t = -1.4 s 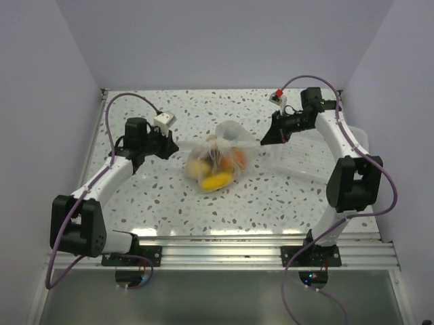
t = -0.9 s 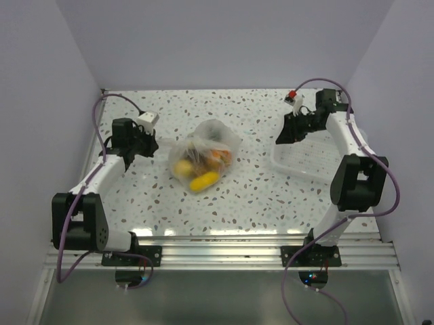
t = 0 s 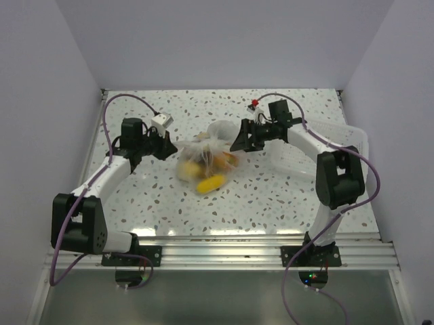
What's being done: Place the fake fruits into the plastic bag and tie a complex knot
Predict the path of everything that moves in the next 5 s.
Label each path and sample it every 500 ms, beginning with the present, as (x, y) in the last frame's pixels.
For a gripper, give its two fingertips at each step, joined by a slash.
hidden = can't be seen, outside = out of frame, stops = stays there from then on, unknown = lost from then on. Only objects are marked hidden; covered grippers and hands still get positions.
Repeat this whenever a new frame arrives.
clear plastic bag of fake fruits: (209, 157) (212, 156) (215, 156) (217, 157) (219, 157) (219, 157) (219, 157) (218, 154) (213, 149) (212, 148) (209, 139)
robot's left gripper: (177, 149)/(177, 149) (177, 148)/(177, 148) (170, 147)/(171, 147) (172, 144)/(177, 147) (177, 143)/(186, 154) (180, 144)/(184, 150) (188, 138)/(192, 143) (178, 135)/(178, 135) (162, 132)/(162, 132) (161, 139)/(161, 139) (152, 100)/(152, 100)
robot's right gripper: (231, 150)/(240, 151) (238, 150)/(238, 150) (245, 144)/(245, 144) (251, 146)/(252, 146) (251, 148)/(251, 148) (249, 150)/(250, 150) (249, 151)/(249, 151) (250, 146)/(250, 146) (251, 134)/(251, 134) (253, 137)/(253, 137) (252, 101)/(253, 101)

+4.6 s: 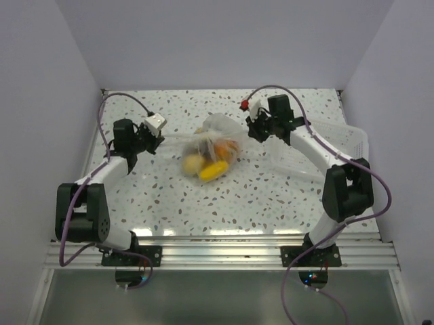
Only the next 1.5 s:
clear plastic bag of fake fruits: (212, 148) (207, 135) (207, 141) (207, 144)
robot's left gripper: (161, 136)/(161, 136) (154, 111)/(154, 111) (140, 123)/(157, 132) (141, 97)/(160, 108)
robot's right gripper: (252, 133)/(252, 133) (251, 111)/(251, 111) (249, 127)/(261, 118) (255, 110)/(272, 98)

